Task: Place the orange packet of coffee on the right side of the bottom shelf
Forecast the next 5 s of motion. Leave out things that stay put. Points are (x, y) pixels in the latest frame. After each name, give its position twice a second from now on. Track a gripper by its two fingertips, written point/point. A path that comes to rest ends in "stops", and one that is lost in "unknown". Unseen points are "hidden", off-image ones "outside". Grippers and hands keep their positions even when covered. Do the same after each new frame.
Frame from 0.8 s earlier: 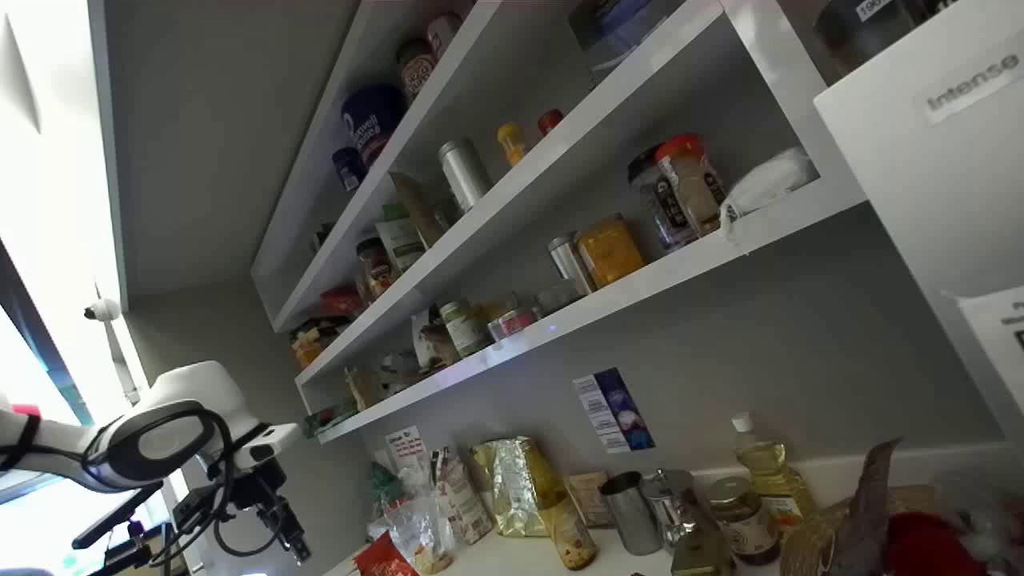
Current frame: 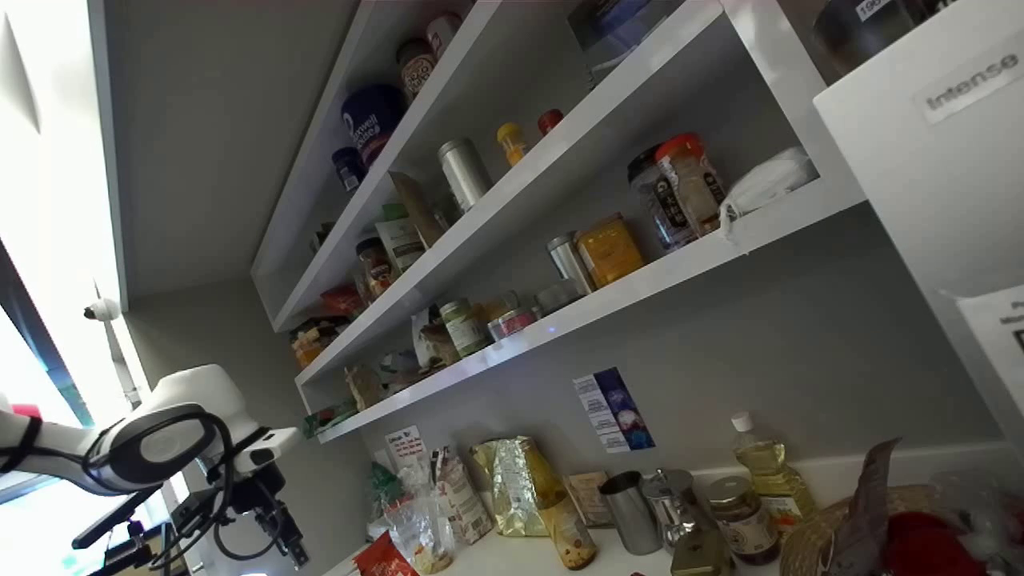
orange coffee packet: (389, 568) (389, 568) (389, 568) (389, 568) (389, 568) (389, 568) (391, 567) (390, 566) (373, 565) (361, 545) (397, 498)
gripper: (307, 564)/(293, 552) outside outside outside outside outside outside outside outside (346, 570)/(346, 571) (391, 516)/(390, 517)

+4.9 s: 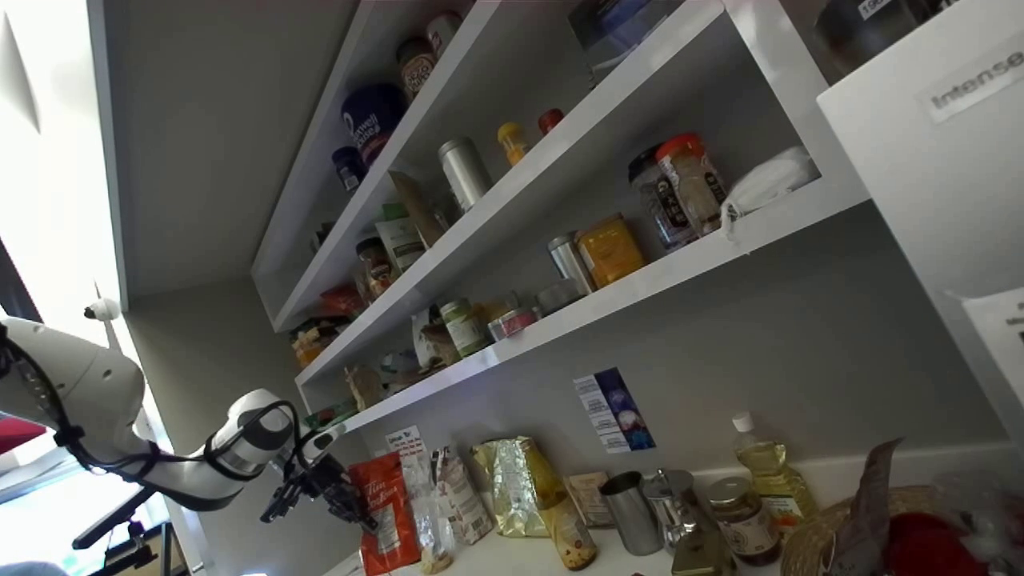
orange coffee packet: (384, 514) (432, 455) (480, 396) (519, 317) (541, 249) (556, 226) (570, 224) (584, 222) stops
gripper: (379, 529)/(379, 529) (421, 480)/(421, 480) (472, 434)/(472, 434) (516, 336)/(515, 336) (542, 270)/(542, 271) (553, 233)/(553, 234) (580, 242)/(579, 242) (591, 247)/(588, 250) (585, 247)/(570, 263) (526, 265)/(506, 284) (459, 335)/(439, 344)

